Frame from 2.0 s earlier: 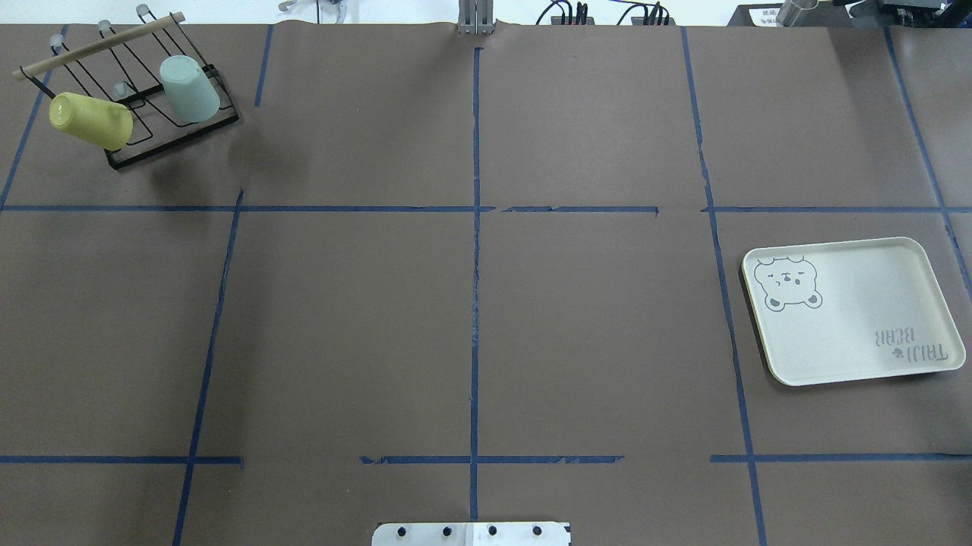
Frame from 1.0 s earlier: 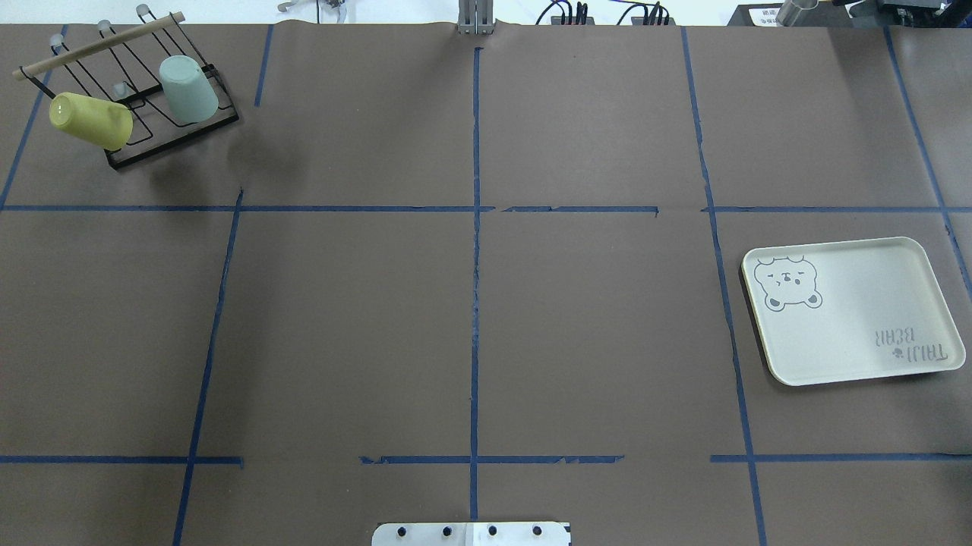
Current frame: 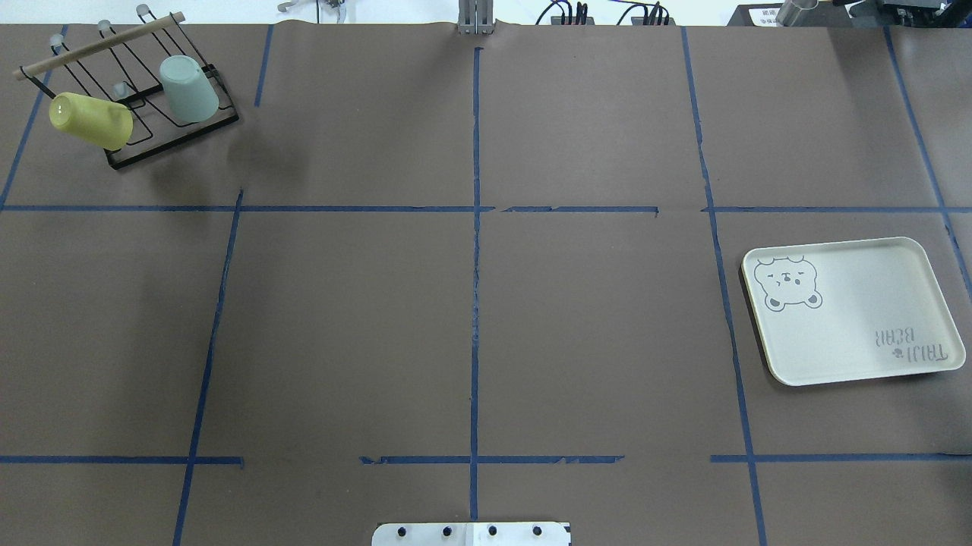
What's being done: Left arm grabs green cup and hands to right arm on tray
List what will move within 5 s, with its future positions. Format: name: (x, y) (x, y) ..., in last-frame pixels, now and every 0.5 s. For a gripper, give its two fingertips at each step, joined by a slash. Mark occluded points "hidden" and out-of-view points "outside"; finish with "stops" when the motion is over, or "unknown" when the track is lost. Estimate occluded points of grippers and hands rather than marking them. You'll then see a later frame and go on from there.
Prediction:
pale green cup: (188, 88) (188, 88) (188, 88) (188, 88) (188, 88) (187, 85) (180, 69) (174, 54) (207, 96) (260, 167) (320, 231)
robot's left gripper: outside (26, 65)/(87, 65) (110, 53)/(174, 52) (134, 58)/(198, 61) (145, 69)/(206, 73) (155, 72)/(210, 76) (168, 63)/(209, 67) (157, 28)/(203, 32) (125, 26)/(176, 25) (209, 126)/(253, 115) (322, 236)/(362, 215)
robot's right gripper: outside outside outside outside outside outside outside outside outside outside (944, 222)/outside

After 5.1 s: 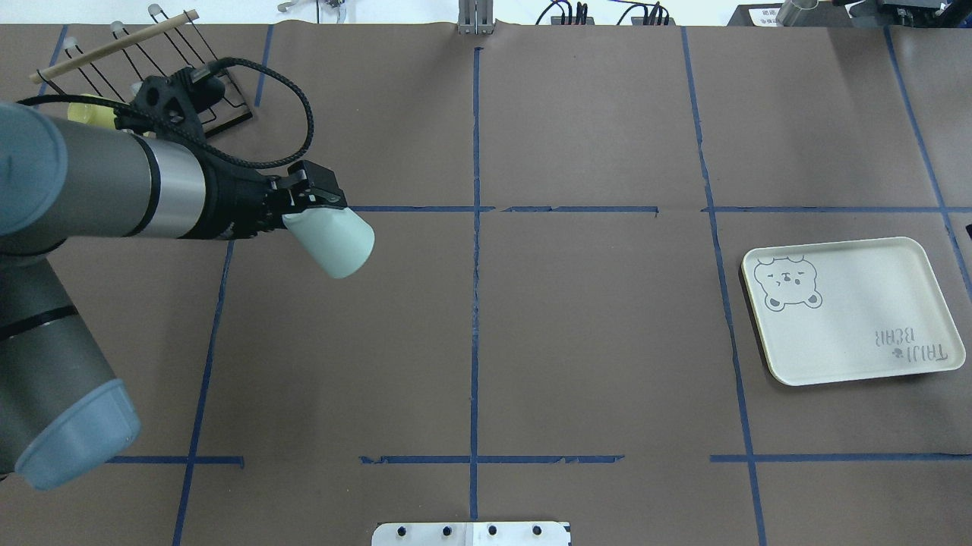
pale green cup: (330, 240) (412, 280) (454, 279) (485, 273) (486, 274) (487, 274) (489, 275) (491, 279) (497, 290) stops
robot's left gripper: (335, 245)/(374, 223) (388, 273)/(421, 242) (445, 274)/(463, 236) (467, 275)/(472, 233) (470, 275)/(474, 232) (472, 277)/(477, 235) (474, 277)/(478, 235) (475, 281)/(480, 238) (482, 292)/(486, 250) stops
robot's right gripper: (930, 212)/outside (819, 184)/(866, 201) (741, 185)/(775, 213) (691, 205)/(708, 241) (617, 246)/(621, 279) (553, 264)/(557, 297) (529, 269)/(531, 303) (531, 249)/(531, 286) (523, 238)/(523, 277) (506, 236)/(509, 274) (499, 240)/(502, 272)

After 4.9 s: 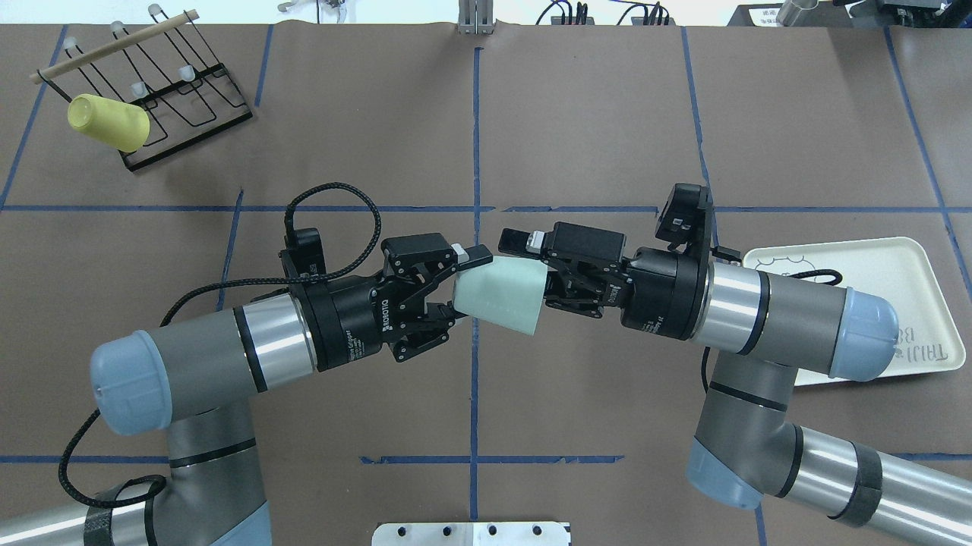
pale green cup: (501, 293) (500, 291) (500, 278) (502, 280) (519, 269) (568, 251) (677, 232) (782, 224) (899, 218) (934, 225) (939, 231)
robot's left gripper: (486, 295)/(491, 252) (486, 293)/(490, 250) (471, 290)/(477, 229) (442, 235)/(446, 173) (401, 204)/(415, 151) (338, 200)/(377, 163) (234, 209)/(295, 198) (108, 218)/(182, 232) outside outside outside
robot's right gripper: (500, 239)/(504, 273) (492, 251)/(493, 263) (491, 258)/(492, 260) (490, 267)/(491, 268) (502, 256)/(503, 257) (559, 232)/(561, 233) (644, 233)/(646, 234) (747, 228)/(749, 228) (875, 229)/(877, 228) (908, 240)/(910, 239) (911, 245)/(913, 244)

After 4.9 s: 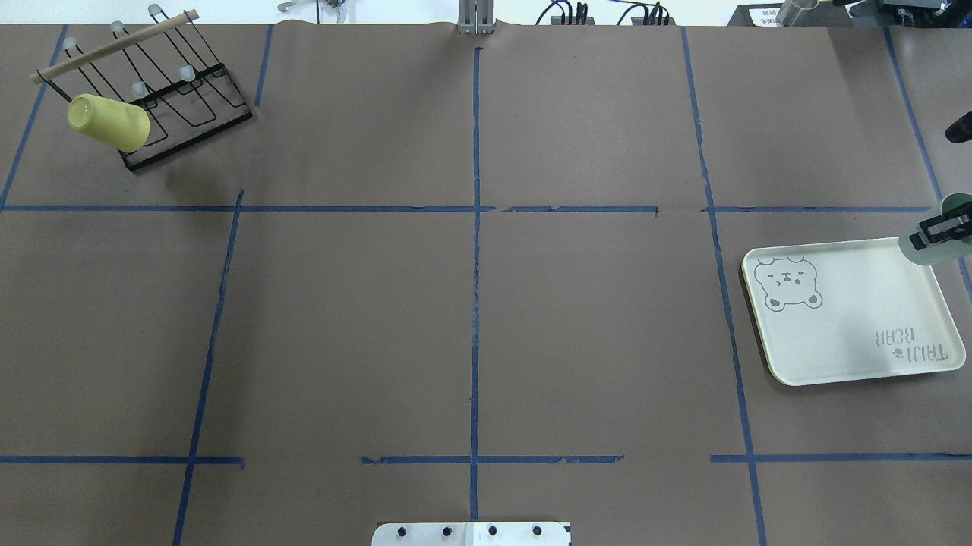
pale green cup: (940, 231) (923, 241) (866, 285) (861, 290) stops
robot's right gripper: (911, 244)/(913, 243) (871, 256)/(873, 256) (836, 294)/(839, 293) (825, 310)/(846, 306) (818, 303)/(872, 293) (911, 270)/(970, 254) outside outside stops

